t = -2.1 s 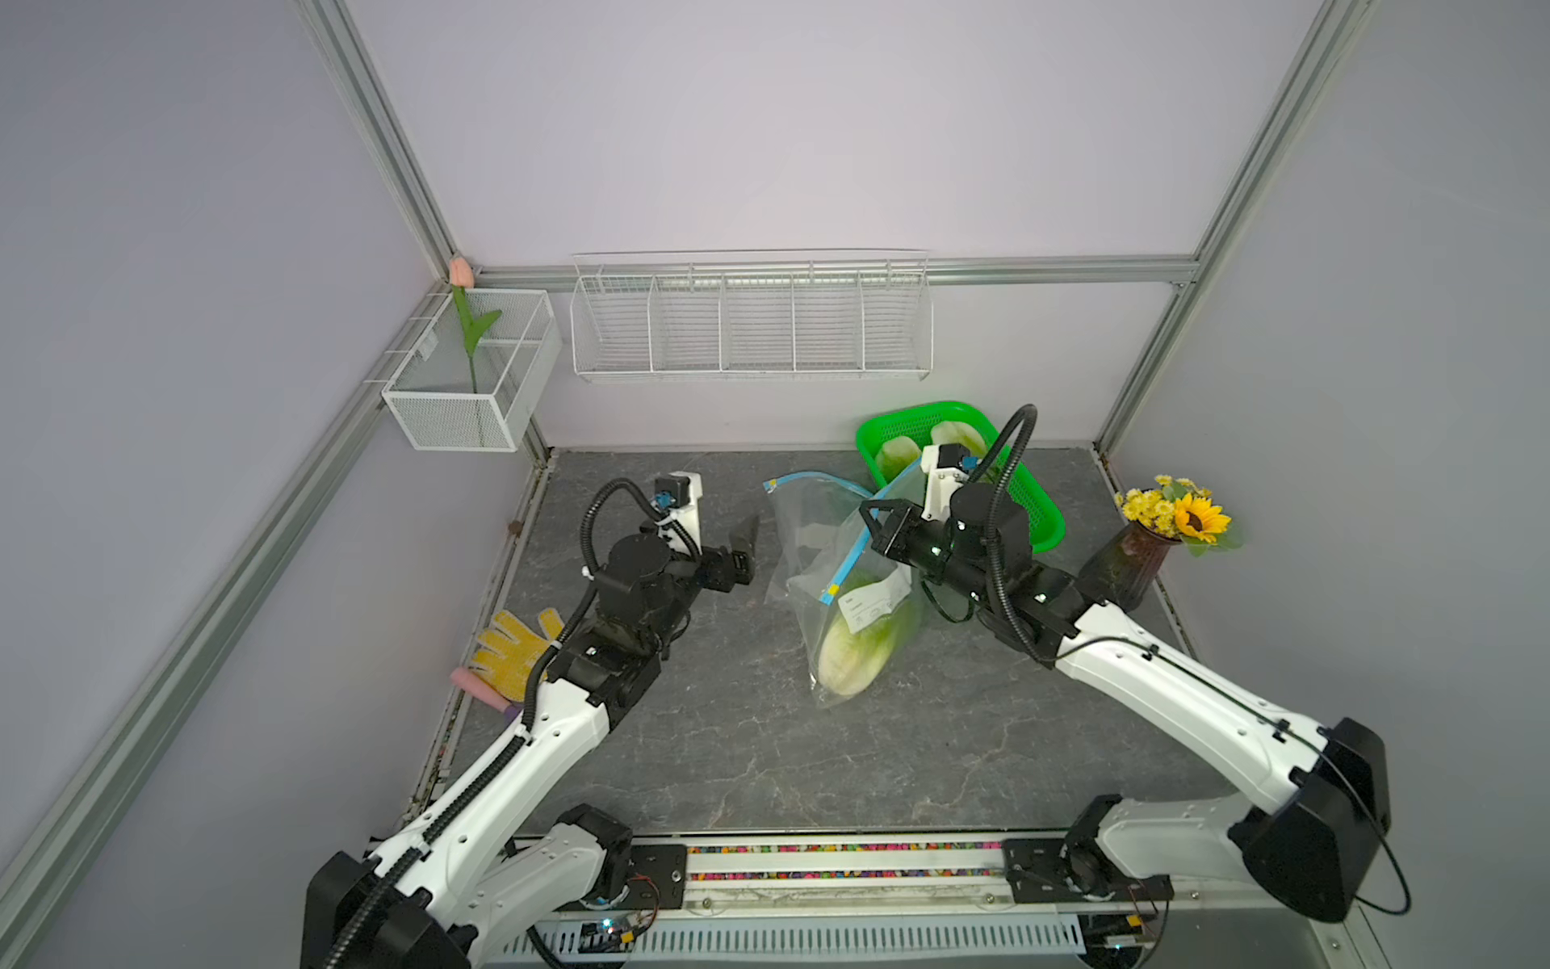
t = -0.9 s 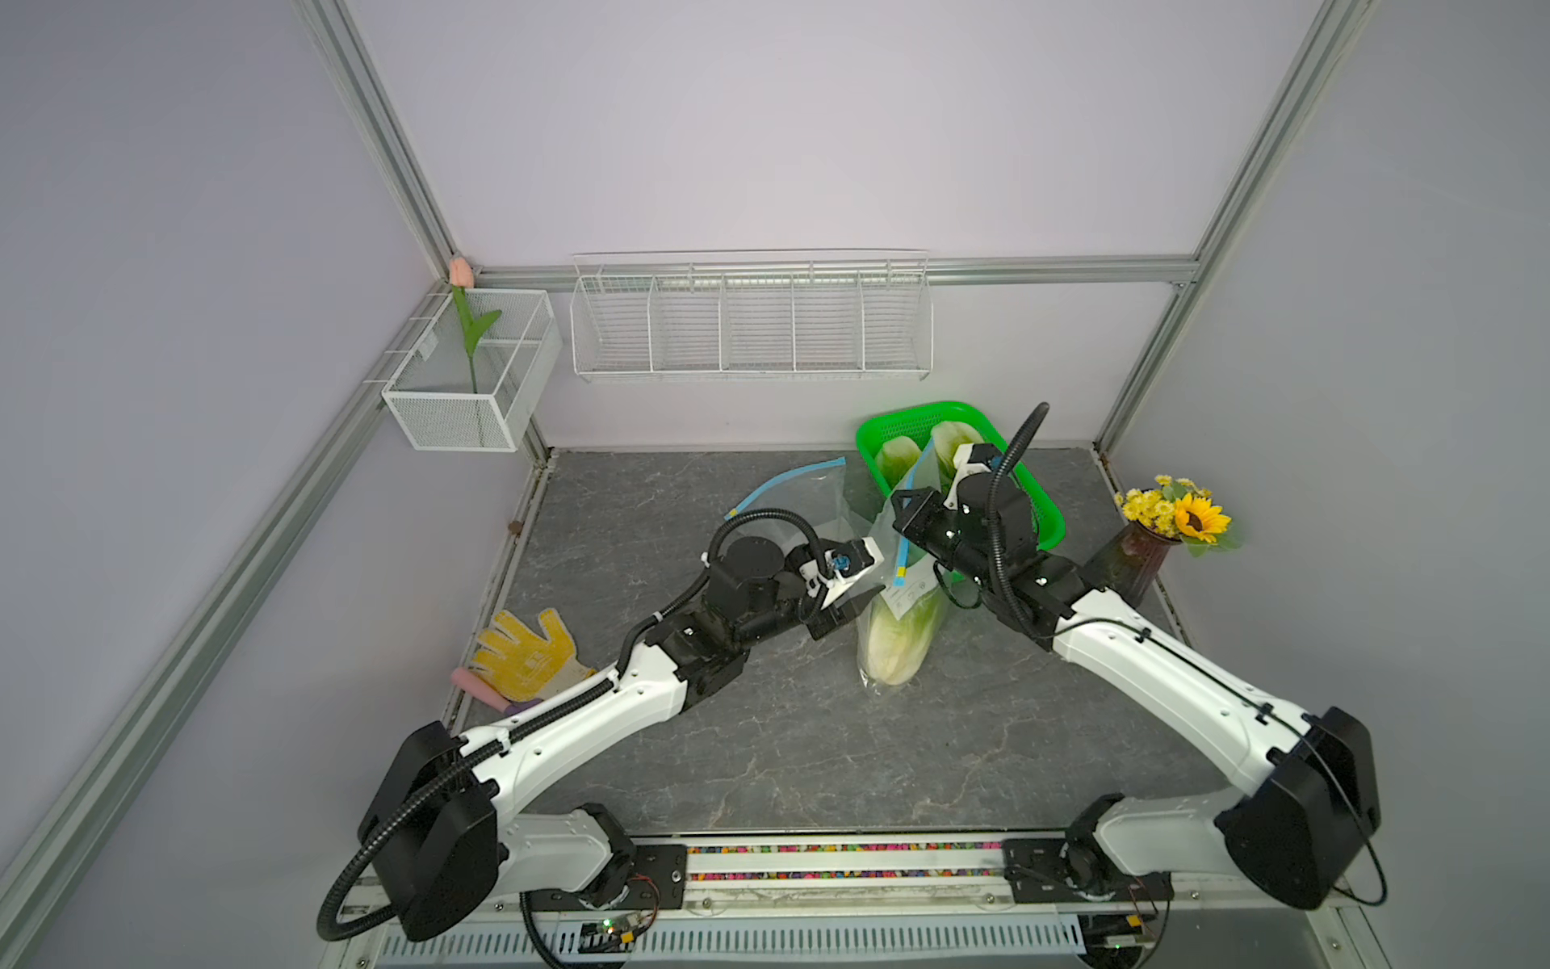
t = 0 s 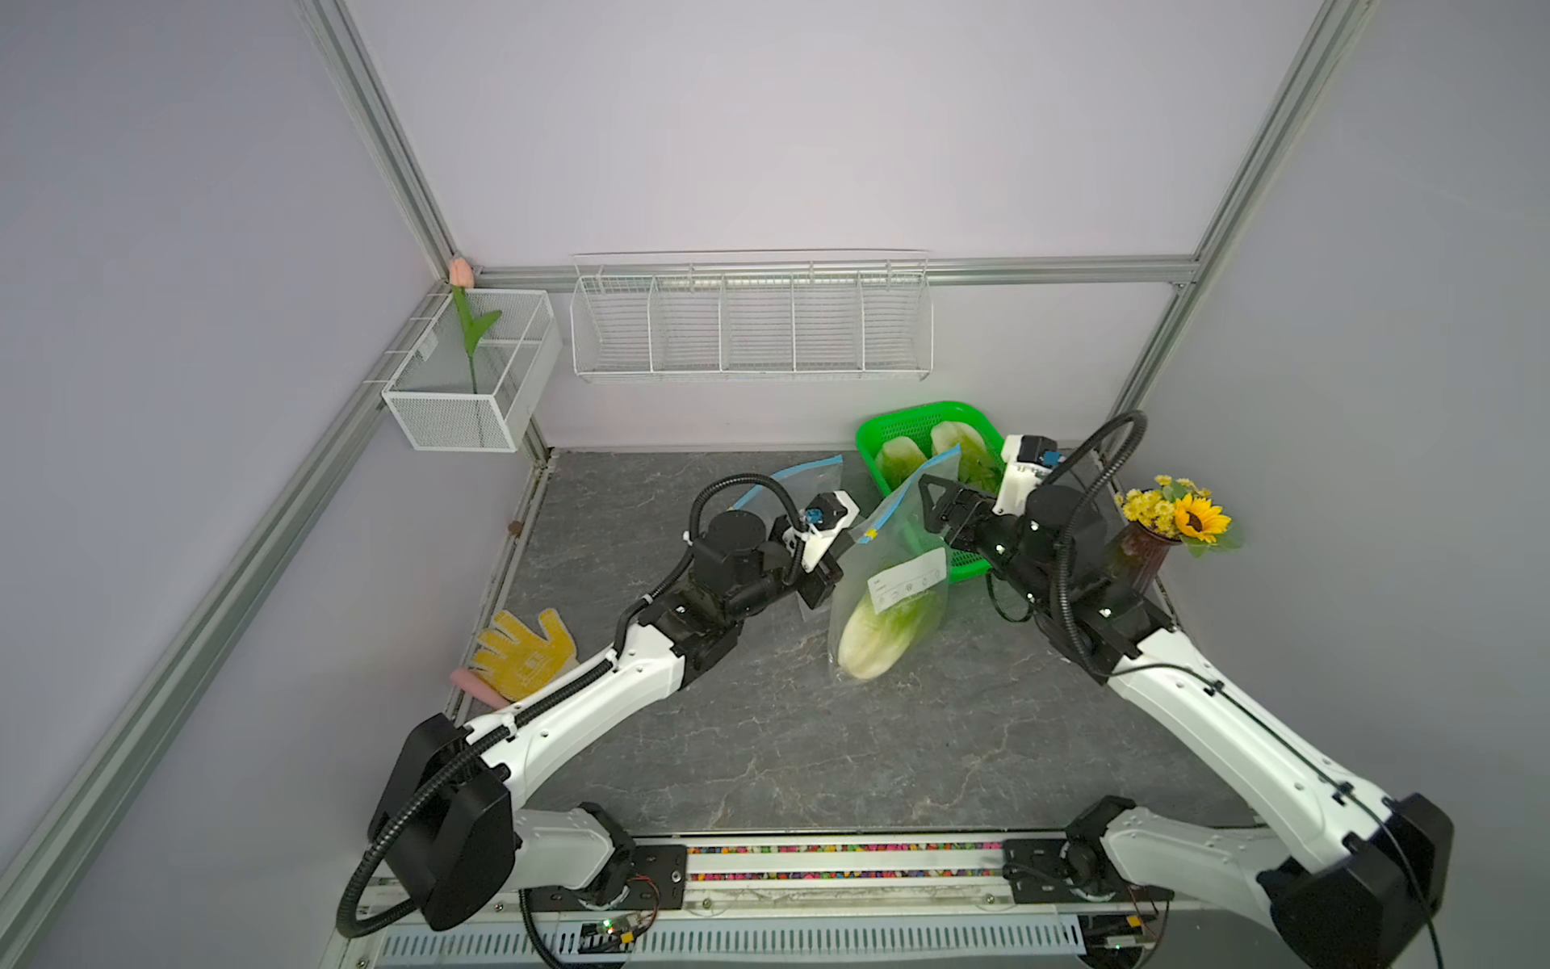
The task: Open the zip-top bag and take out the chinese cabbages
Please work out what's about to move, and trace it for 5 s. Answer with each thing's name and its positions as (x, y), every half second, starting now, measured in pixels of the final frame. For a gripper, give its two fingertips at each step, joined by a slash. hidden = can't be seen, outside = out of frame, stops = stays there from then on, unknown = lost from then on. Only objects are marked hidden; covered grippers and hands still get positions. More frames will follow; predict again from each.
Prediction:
clear zip-top bag with white label: (889, 579) (860, 572) (850, 579) stops
pale green chinese cabbage: (886, 627) (836, 613) stops
robot's left gripper: (859, 533)/(860, 534) (827, 519)/(828, 521) (828, 528)/(829, 529) (827, 530)/(828, 531) (819, 524)/(830, 547) (830, 535)/(832, 539) (833, 537)/(834, 539) (834, 541)/(834, 543) (834, 543)/(834, 545) (831, 541)/(831, 542) (822, 536)/(823, 537)
robot's right gripper: (922, 478)/(966, 491) (903, 539)/(941, 487) (875, 549)/(884, 504) (867, 528)/(869, 517) (872, 524)/(872, 522) (875, 527)/(875, 525) (864, 541)/(867, 517) (838, 541)/(837, 515) (834, 544)/(834, 535) stops

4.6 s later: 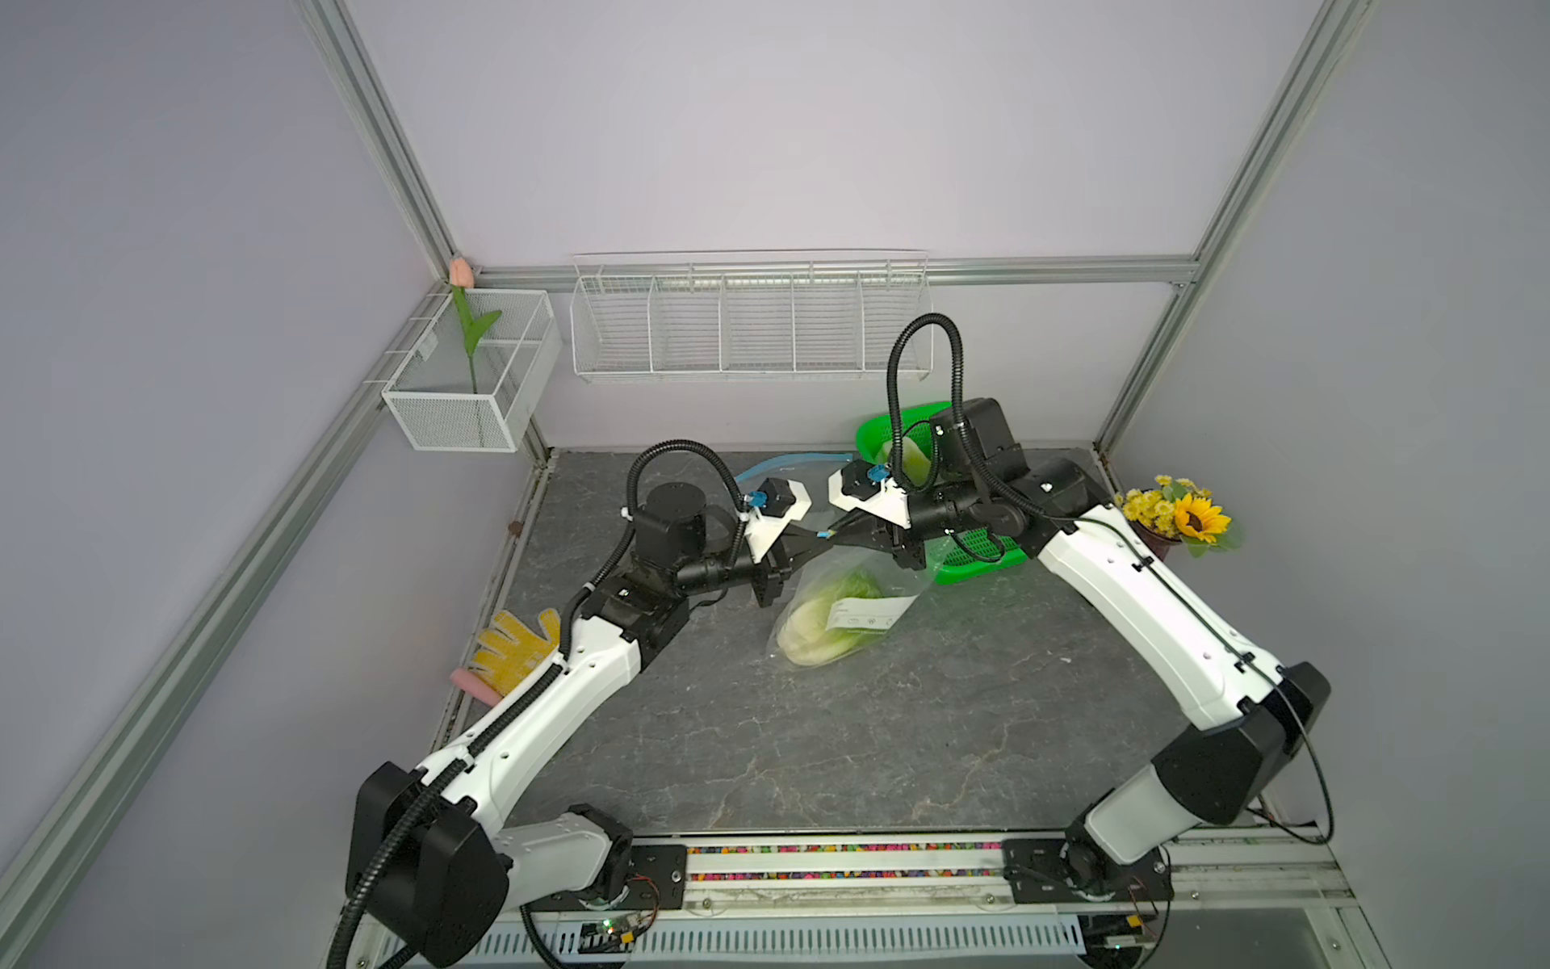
clear zip-top bag with white label: (850, 591) (848, 589) (848, 588) (848, 587) (848, 586) (839, 579) (830, 572) (824, 571) (813, 567) (806, 551) (799, 535)
pale green chinese cabbage: (831, 620) (831, 622) (830, 624) (828, 625) (826, 627) (820, 624) (813, 621) (806, 623) (792, 623) (794, 609) (796, 595)
robot's left gripper: (830, 541)/(830, 542) (820, 534)/(821, 535) (813, 534)/(814, 536) (801, 525)/(802, 526) (791, 522)/(792, 523) (768, 509)/(769, 510) (755, 506)/(756, 506) (752, 504)/(753, 505) (750, 504)/(751, 504) (748, 503)/(749, 504) (735, 500)/(736, 501)
robot's right gripper: (833, 539)/(832, 535) (846, 536)/(846, 530) (866, 538)/(866, 532) (881, 538)/(882, 532) (893, 538)/(894, 532) (916, 536)/(917, 530) (938, 535)/(941, 528) (939, 551)/(950, 520) (956, 513)/(997, 485) (885, 552)/(917, 540) (834, 465)/(855, 460)

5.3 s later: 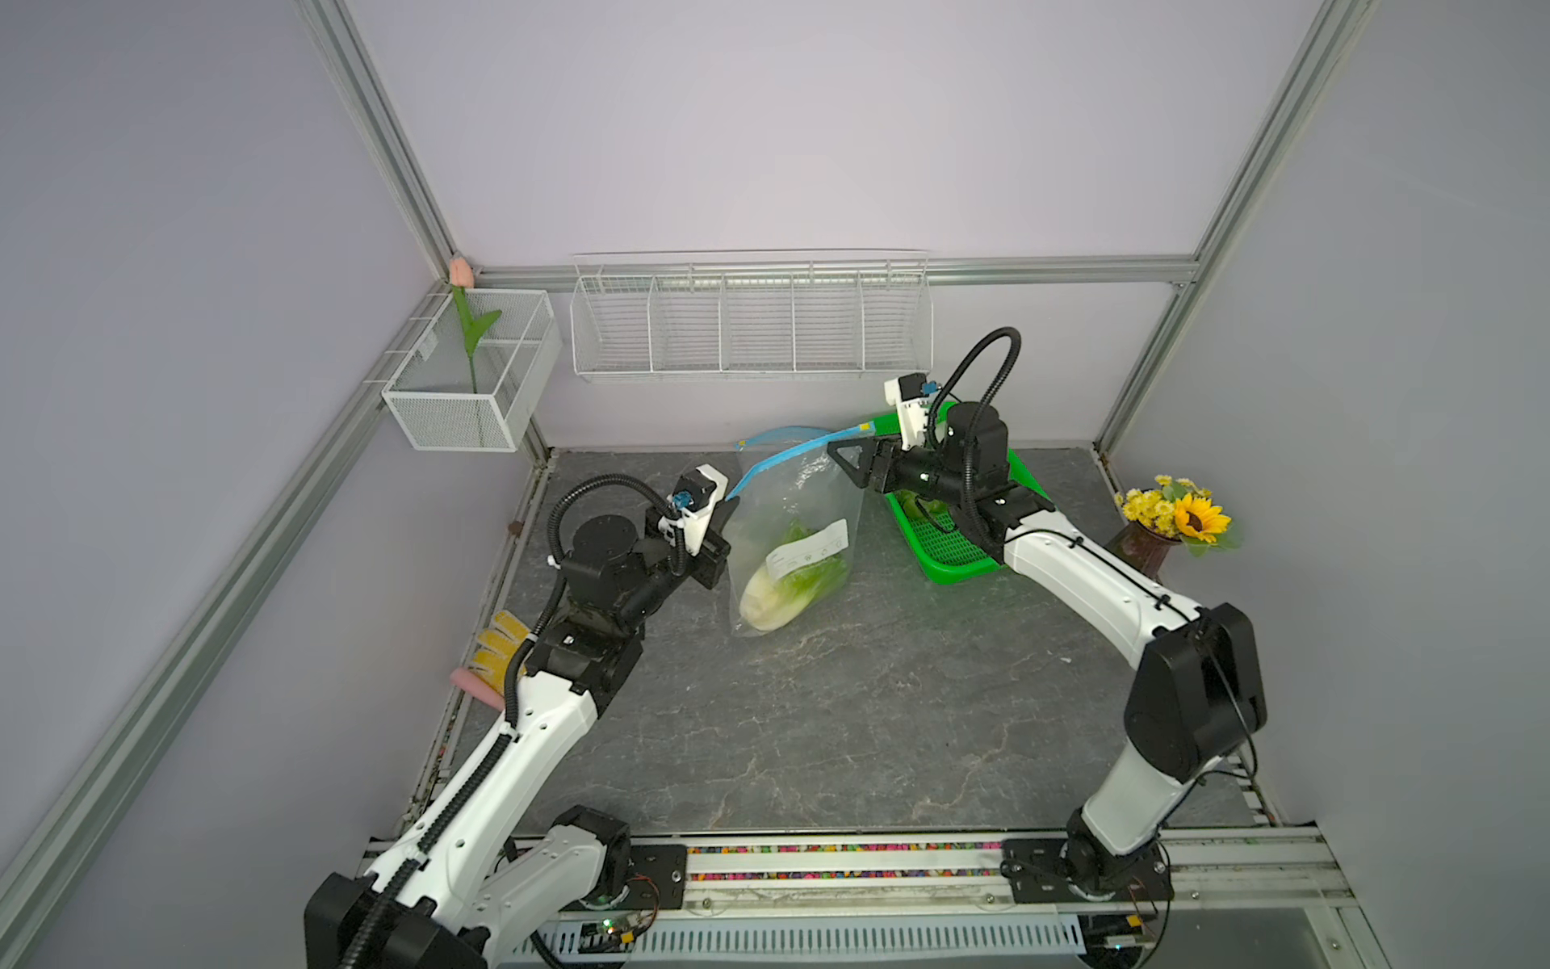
clear zip-top bag with white label: (794, 528) (819, 552) (831, 563) (821, 553) (805, 541) (800, 538) (801, 538) (807, 547) (811, 556) stops
robot's left gripper: (734, 499)/(736, 500) (781, 531)/(782, 532) (783, 535)/(785, 537) (784, 546)/(806, 579) (801, 556)/(817, 583) (762, 505)/(785, 527) (758, 493)/(773, 497) (800, 518)/(802, 518) (816, 526)/(818, 527) stops
robot's right gripper: (828, 447)/(852, 444) (891, 509)/(926, 528) (910, 544)/(932, 560) (868, 516)/(884, 523) (839, 458)/(850, 460) (841, 466)/(855, 467) (867, 489)/(893, 499) (837, 518)/(859, 532) (829, 523)/(843, 534) stops

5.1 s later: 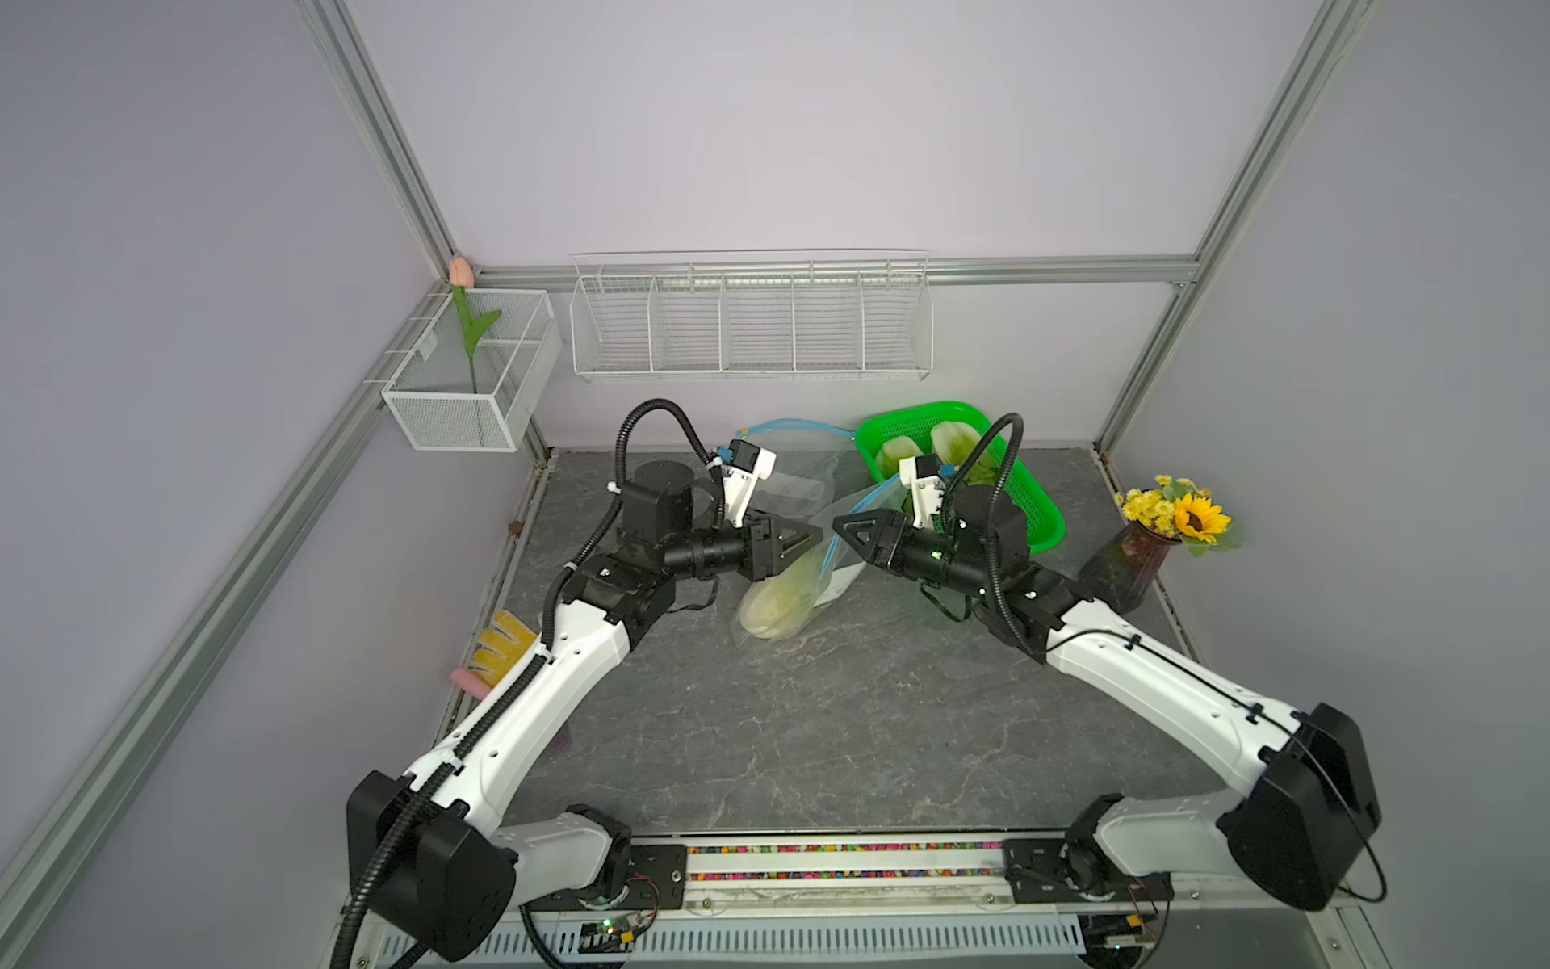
robot's left gripper: (809, 530)/(820, 535) (805, 523)/(830, 535) (827, 536)/(855, 554) (842, 549)/(872, 557) (843, 579)/(862, 581) (855, 584)/(866, 585) (858, 589)/(869, 589) (858, 591)/(868, 592) (859, 592)/(865, 592) (856, 603)/(860, 603) (865, 605)/(867, 605)
robot's right gripper: (833, 523)/(846, 530) (860, 523)/(880, 534) (907, 532)/(920, 543) (892, 525)/(905, 534) stops

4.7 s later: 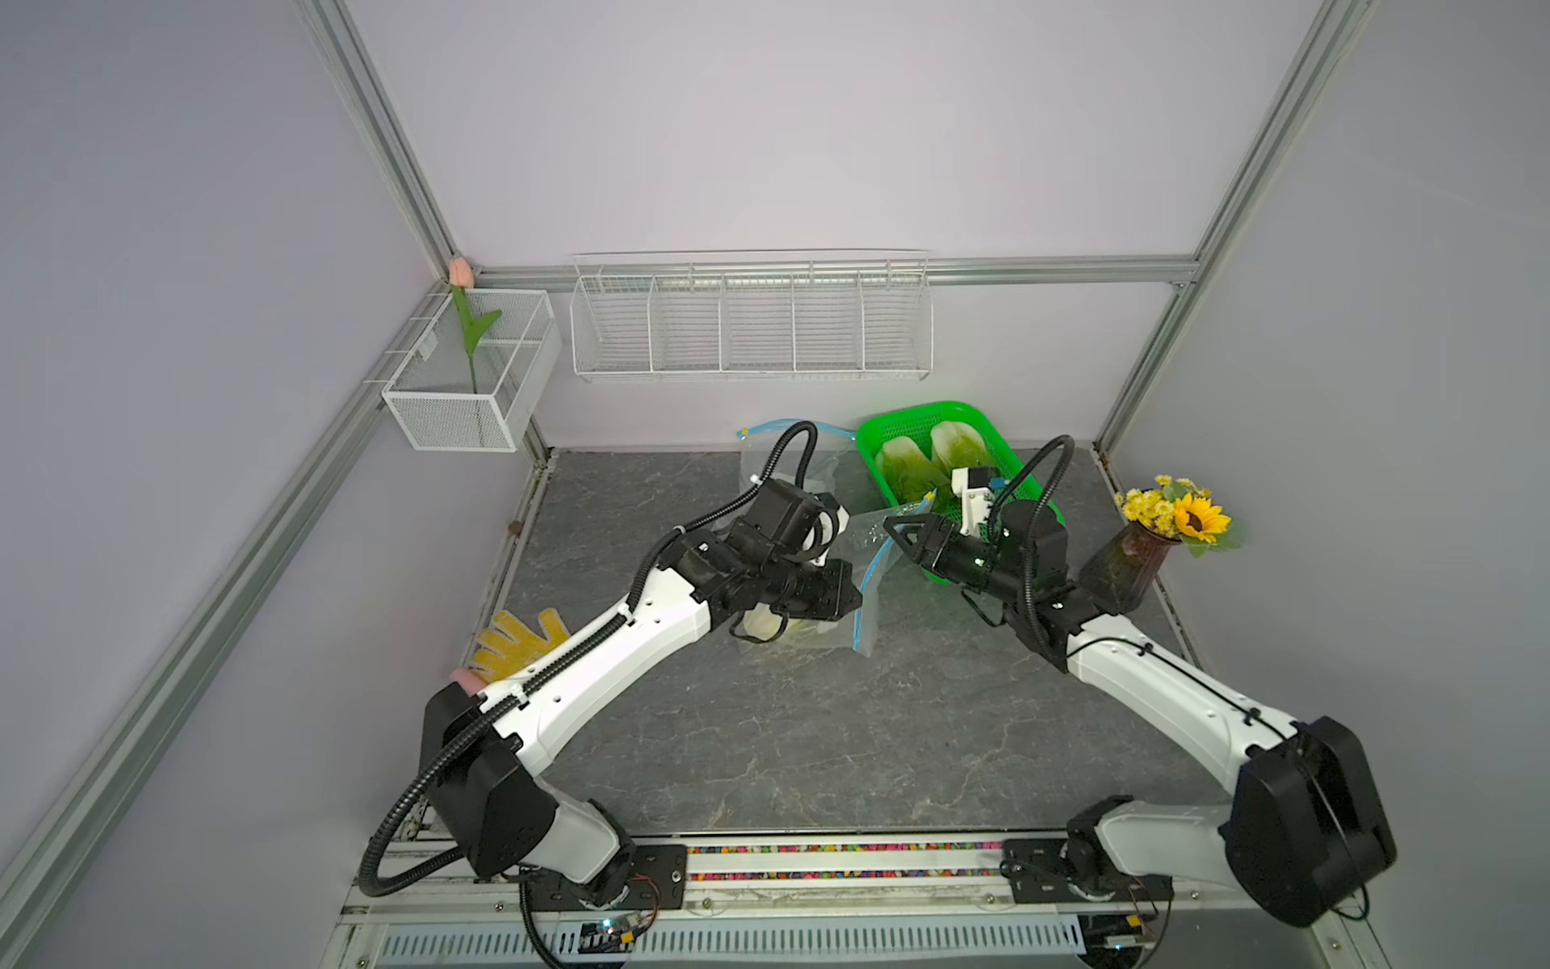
robot's left gripper: (856, 602)/(861, 602) (864, 607)/(866, 608) (871, 601)/(872, 601) (875, 586)/(877, 586) (876, 586)/(877, 586) (874, 584)/(875, 584) (874, 584)/(876, 584) (877, 582)/(878, 582) (876, 581)/(878, 581) (879, 579)/(881, 579) (857, 557)/(859, 557)
robot's right gripper: (885, 522)/(896, 530) (883, 520)/(895, 527) (886, 516)/(898, 524) (908, 548)/(933, 553) (881, 596)/(908, 592) (874, 592)/(894, 589) (883, 592)/(894, 590) (881, 588)/(896, 585) (884, 586)/(886, 586) (884, 582)/(885, 582) (917, 578)/(919, 578)

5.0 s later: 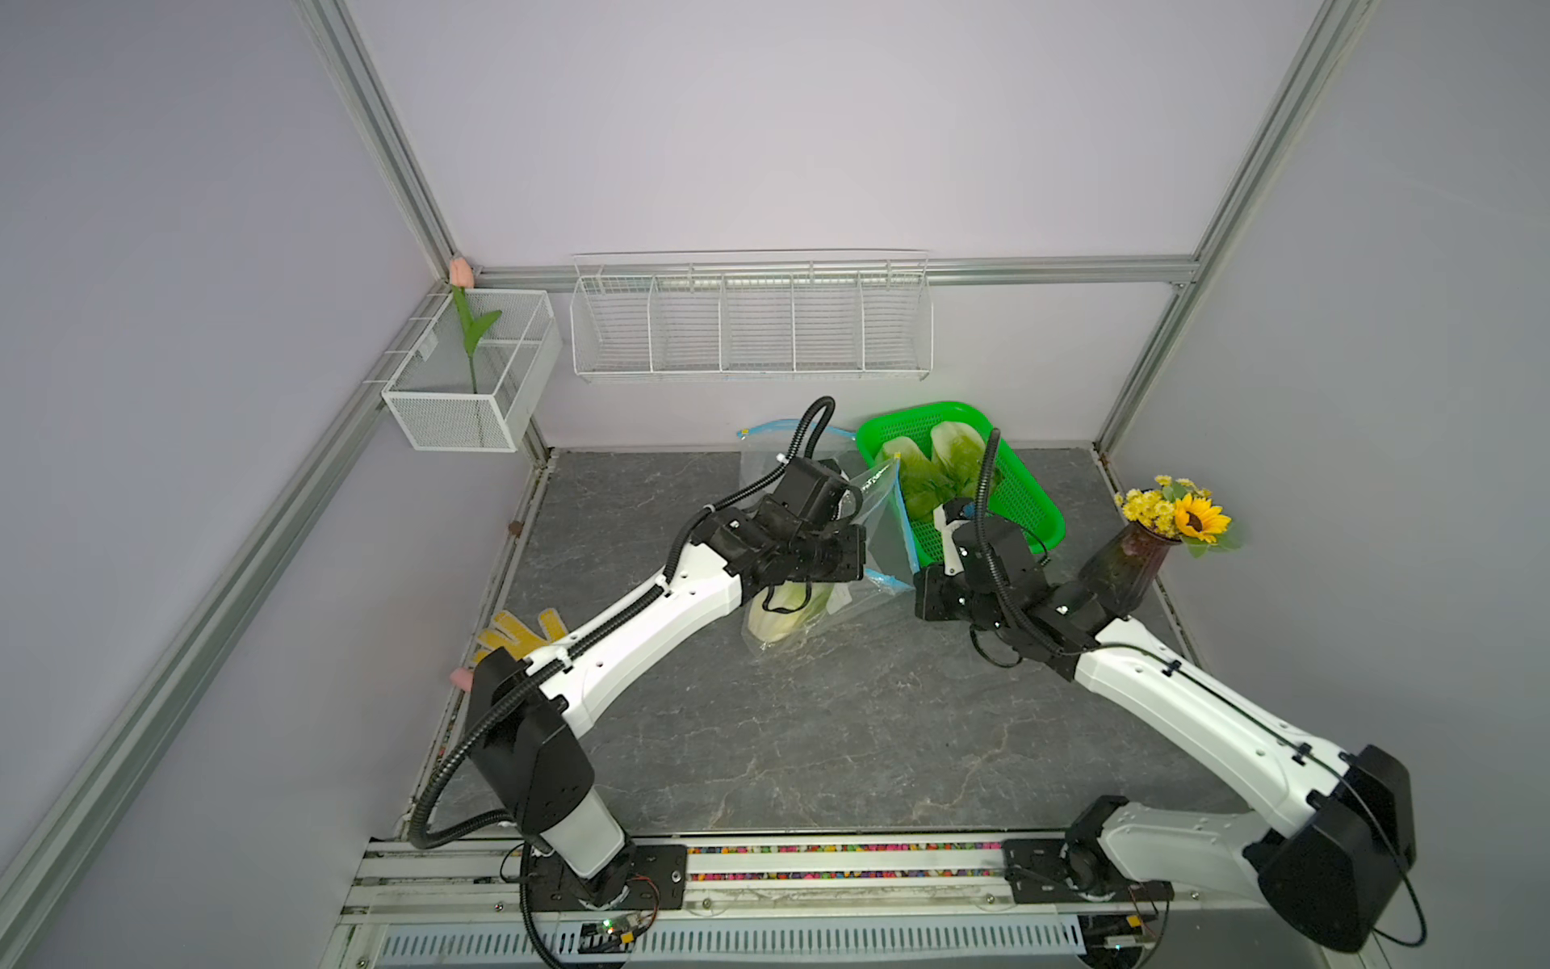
clear zip-top bag with white label: (828, 557) (819, 550) (816, 550) (816, 548) (816, 544) (761, 552) (759, 572) (765, 574) (762, 577) stops
pale green chinese cabbage: (790, 598) (787, 594) (787, 594) (789, 589) (791, 589) (733, 598) (727, 613) (731, 613) (730, 613) (718, 615) (714, 615)
robot's left gripper: (857, 557)/(859, 557) (845, 542)/(846, 542) (838, 541)/(840, 541) (826, 512)/(853, 510) (820, 510)/(822, 510) (709, 489)/(710, 489) (773, 506)/(774, 506) (797, 506)/(799, 506) (804, 504)/(806, 504) (784, 506)/(815, 502) (638, 565)/(686, 533)
robot's right gripper: (917, 578)/(919, 578) (876, 527)/(908, 528) (871, 517)/(873, 517) (863, 514)/(864, 514) (893, 519)/(895, 519) (801, 484)/(802, 484) (838, 542)/(856, 544) (826, 487)/(840, 489) (787, 534)/(795, 537) (772, 548)/(781, 552) (771, 553)/(780, 557)

